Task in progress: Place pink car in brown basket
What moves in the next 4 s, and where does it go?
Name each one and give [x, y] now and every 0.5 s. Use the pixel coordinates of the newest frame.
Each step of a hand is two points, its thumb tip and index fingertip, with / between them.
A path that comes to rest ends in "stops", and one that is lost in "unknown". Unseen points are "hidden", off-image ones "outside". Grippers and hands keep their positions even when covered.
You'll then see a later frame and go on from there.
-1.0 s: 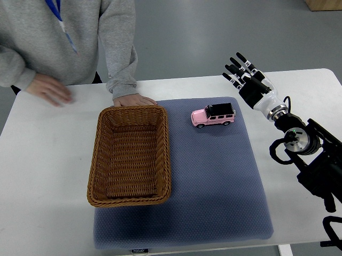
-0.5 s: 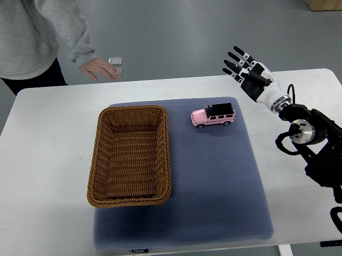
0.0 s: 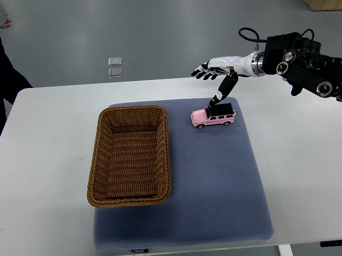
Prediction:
pink toy car: [213, 115] [213, 115] [216, 117] [215, 100] [167, 105] [136, 124] [137, 135] [131, 147] [131, 147]
black and white robot hand: [211, 103]/[192, 75] [218, 120]/[202, 95] [223, 126]/[210, 106] [225, 106]/[211, 88] [179, 109]/[163, 89] [147, 128]/[131, 108] [149, 138]/[133, 117] [149, 126]/[130, 99] [141, 75]/[138, 39]

